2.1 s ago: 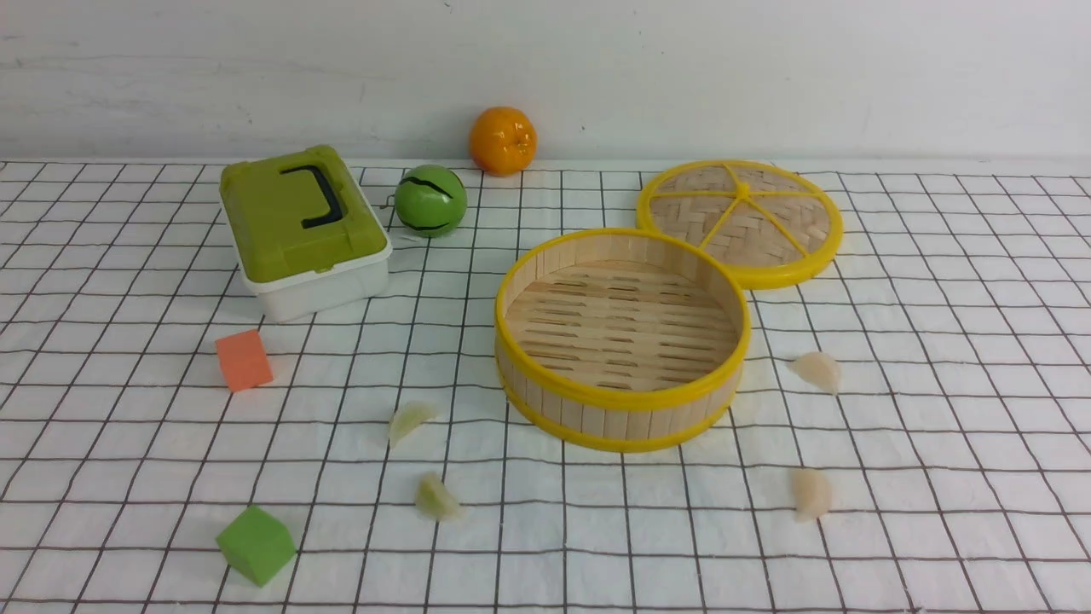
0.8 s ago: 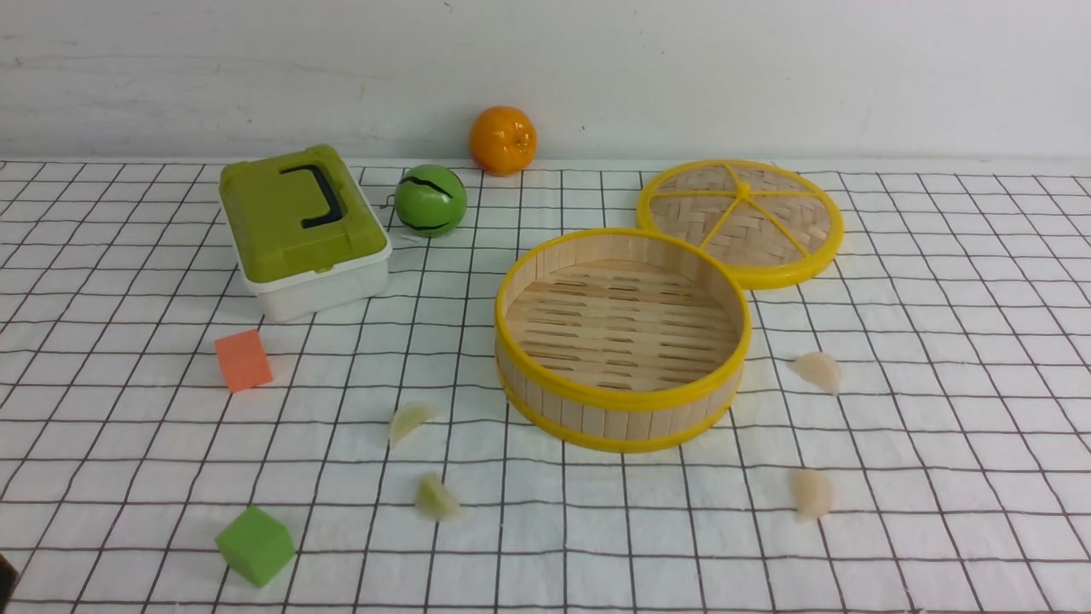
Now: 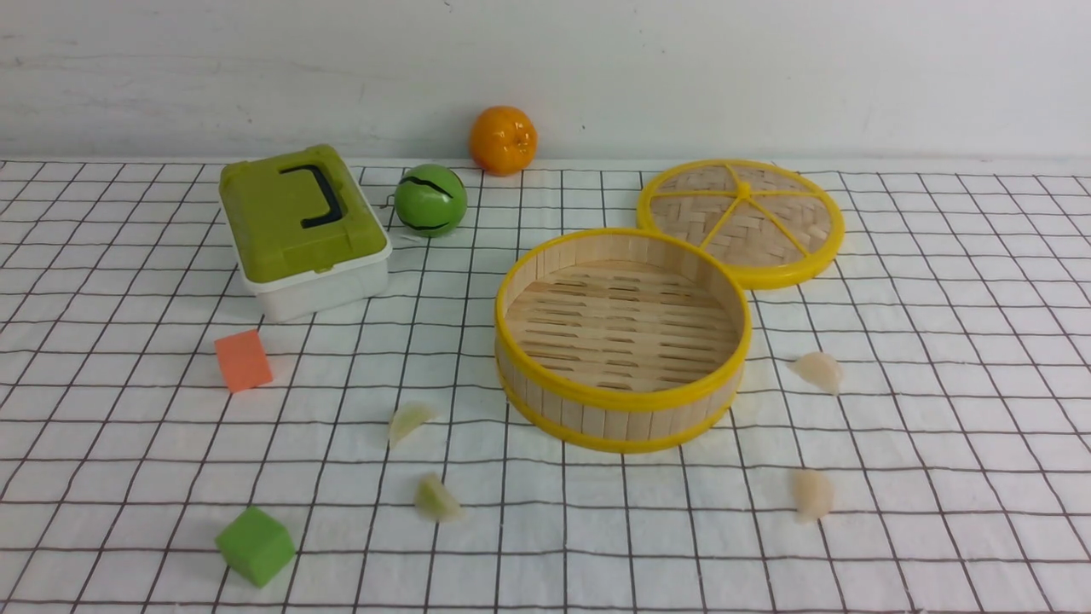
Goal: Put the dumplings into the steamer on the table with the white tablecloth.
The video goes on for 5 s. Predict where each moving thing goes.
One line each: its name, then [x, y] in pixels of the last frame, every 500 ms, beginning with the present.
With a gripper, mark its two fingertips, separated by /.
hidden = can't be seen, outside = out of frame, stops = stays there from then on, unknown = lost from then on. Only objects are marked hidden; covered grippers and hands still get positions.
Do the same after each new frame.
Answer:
pale green dumpling: [409, 421] [409, 421] [409, 421] [408, 422] [412, 392] [468, 273] [551, 308] [573, 314] stops
pale green dumpling: [438, 498] [438, 498] [438, 498] [438, 498] [438, 498] [438, 498] [438, 498] [438, 498] [438, 498] [438, 498] [474, 420]
robot's left gripper: outside outside [345, 392]/[346, 392] [402, 370]/[445, 396] [402, 417]/[417, 424] [518, 221]/[539, 220] [565, 302]/[583, 305] [535, 248]/[593, 251] [418, 356]/[462, 366] [410, 452]/[476, 447] [435, 493]/[460, 493]
robot's right gripper: outside outside [1072, 576]/[1074, 575] [1026, 579]/[1029, 578] [1020, 574]/[1024, 572] [1015, 563]/[1021, 561] [1011, 562]/[1018, 559] [1010, 562]/[1018, 559] [1003, 567]/[1012, 564] stops

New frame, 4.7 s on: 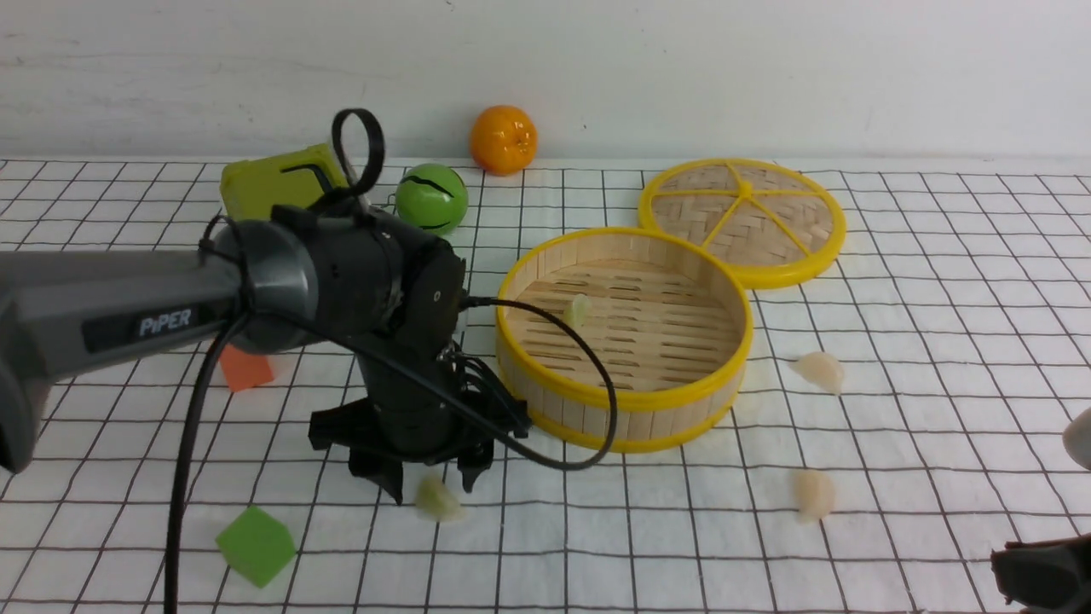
pale green dumpling: [438, 498] [492, 381] [571, 286] [597, 323] [602, 327] stops
pale pink dumpling: [813, 493] [813, 493] [813, 493] [813, 493] [814, 493] [815, 494] [816, 495] [831, 454] [708, 356] [657, 329] [652, 333]
robot's left gripper: [411, 479]/[475, 474] [433, 470]/[459, 472] [577, 256]/[602, 259] [605, 307]/[626, 309] [610, 293]/[647, 297] outside [153, 331]/[153, 331] outside [39, 605]/[39, 605] outside [64, 604]/[64, 605]
robot's right gripper: [999, 569]/[1011, 565] [998, 569]/[1011, 565] [996, 566]/[1011, 561] [996, 562]/[1011, 558] [996, 563]/[1012, 557] [950, 578]/[988, 570] [804, 473]/[851, 467] [809, 486]/[832, 483] [672, 277]/[693, 272] [631, 324]/[649, 318] [683, 258]/[724, 237]

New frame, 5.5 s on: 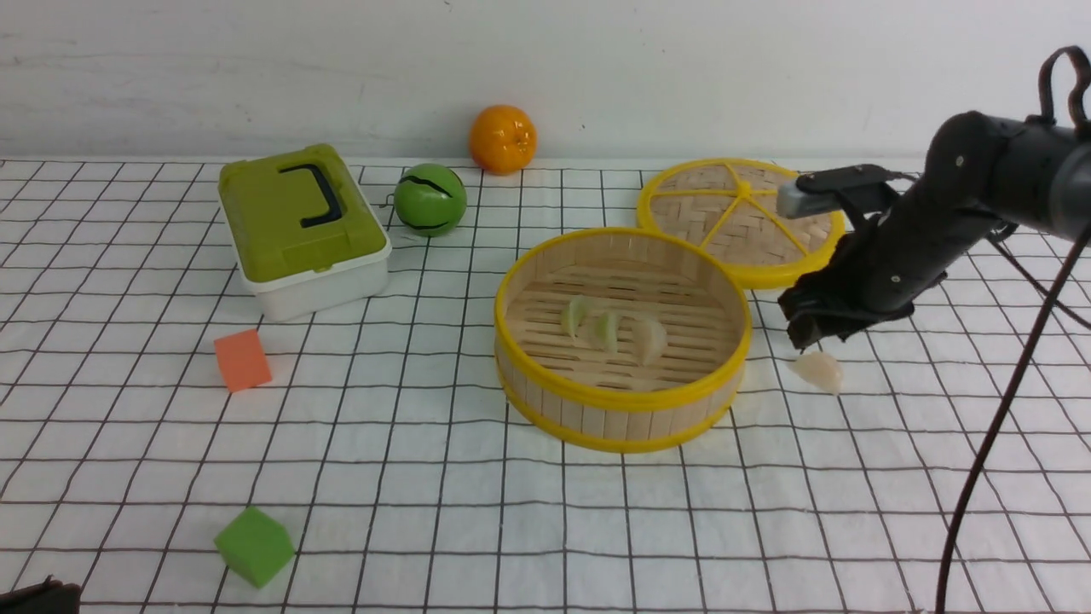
pale pink dumpling: [818, 370] [766, 345] [713, 320] [683, 319] [685, 341] stops
robot's right gripper: [793, 340]/[832, 330] [804, 375]/[823, 369] [773, 230]/[794, 227] [658, 326]/[677, 321] [663, 330]/[682, 324] [819, 65]/[842, 57] outside outside outside outside outside

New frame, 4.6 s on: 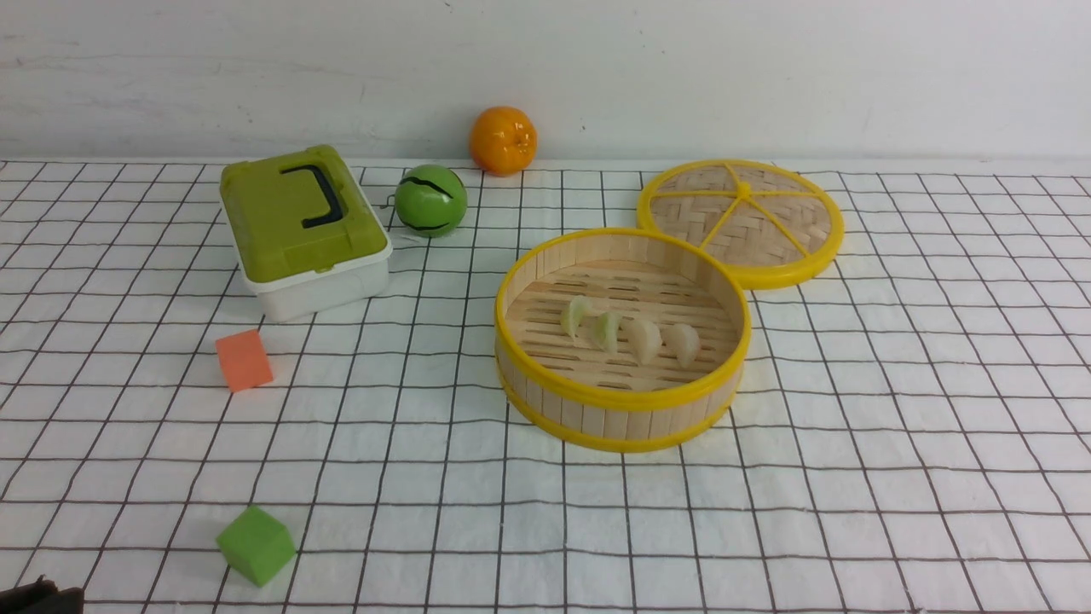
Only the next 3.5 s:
robot's left gripper: [53, 599]/[73, 605] [52, 599]/[75, 605] outside outside outside stops

